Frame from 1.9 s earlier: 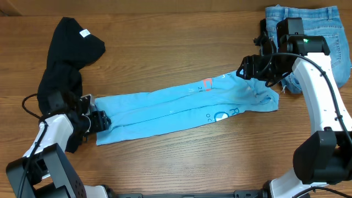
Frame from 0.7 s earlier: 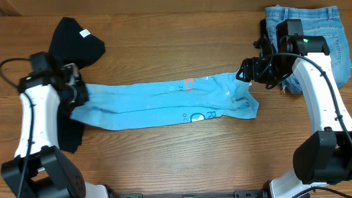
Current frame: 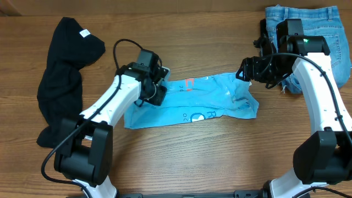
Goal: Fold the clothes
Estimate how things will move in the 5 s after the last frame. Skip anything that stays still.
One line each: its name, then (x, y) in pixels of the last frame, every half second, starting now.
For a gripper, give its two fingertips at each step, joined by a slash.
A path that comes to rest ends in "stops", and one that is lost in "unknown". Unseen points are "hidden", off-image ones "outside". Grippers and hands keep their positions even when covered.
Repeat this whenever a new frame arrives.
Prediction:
light blue printed t-shirt: (190, 102) (189, 102) (189, 102) (188, 101) (188, 101) (188, 101) (188, 101) (198, 99) (194, 101) (181, 102) (173, 103)
robot's left gripper: (157, 97)/(159, 98) (137, 90)/(161, 97) (144, 96)/(153, 98) (173, 107)/(174, 107) (164, 105)/(187, 113) (147, 79)/(173, 87) (137, 77)/(164, 86) (109, 67)/(138, 72) (91, 66)/(122, 68) (81, 65)/(112, 64) (81, 62)/(112, 62)
robot's right gripper: (237, 77)/(254, 79) (236, 76)/(255, 79) (236, 76)/(255, 78) (236, 76)/(255, 78) (237, 77)/(258, 79) (239, 98)/(260, 100) (238, 98)/(250, 98) (257, 96)/(258, 96) (234, 87)/(234, 87) (193, 96)/(193, 96) (155, 98)/(159, 96)

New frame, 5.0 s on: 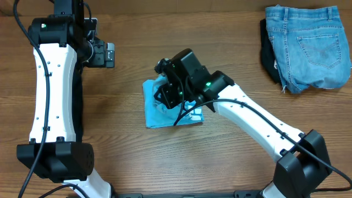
light blue printed t-shirt: (173, 103) (171, 103) (168, 104) (167, 105) (168, 105) (184, 98) (206, 90) (213, 88) (228, 68) (242, 48) (267, 22)
robot's left gripper: (81, 62)/(112, 62) (81, 62)/(112, 61) (67, 61)/(99, 57) (75, 63)/(104, 59) (96, 83)/(121, 79) (97, 81)/(121, 77) (97, 79)/(121, 75) (96, 77)/(121, 73) stops
robot's right gripper: (155, 98)/(159, 96) (151, 96)/(174, 85) (146, 108)/(149, 105) (149, 97)/(155, 94) (188, 102)/(188, 102) (196, 111)/(196, 111) (227, 62)/(251, 66) (216, 82)/(234, 102) (206, 97)/(219, 114) (232, 98)/(233, 99) (272, 21)/(275, 22)

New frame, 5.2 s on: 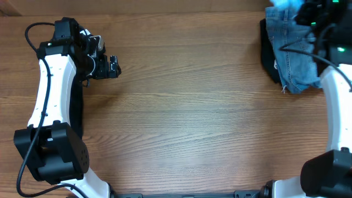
light blue printed t-shirt: (291, 1) (312, 18) (315, 4) (312, 25) (313, 39) stops
robot's left gripper: (96, 75)/(121, 71) (96, 74)/(121, 71) (96, 71)/(120, 68) (95, 70)/(120, 66) (95, 69)/(120, 65) stops
robot's right gripper: outside (321, 20)/(323, 21) (329, 5)/(331, 5) (310, 45)/(312, 46) (308, 63)/(321, 77) (321, 21)/(321, 21) (321, 33)/(321, 33) (296, 9)/(302, 26) (272, 45)/(301, 49) (251, 110)/(278, 106) (251, 112)/(278, 110)

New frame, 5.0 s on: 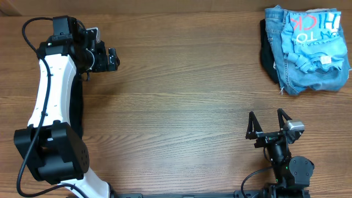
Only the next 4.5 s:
robot's left gripper: (95, 66)/(119, 62) (82, 64)/(110, 61) (84, 85)/(119, 91) (97, 113)/(127, 117) stops

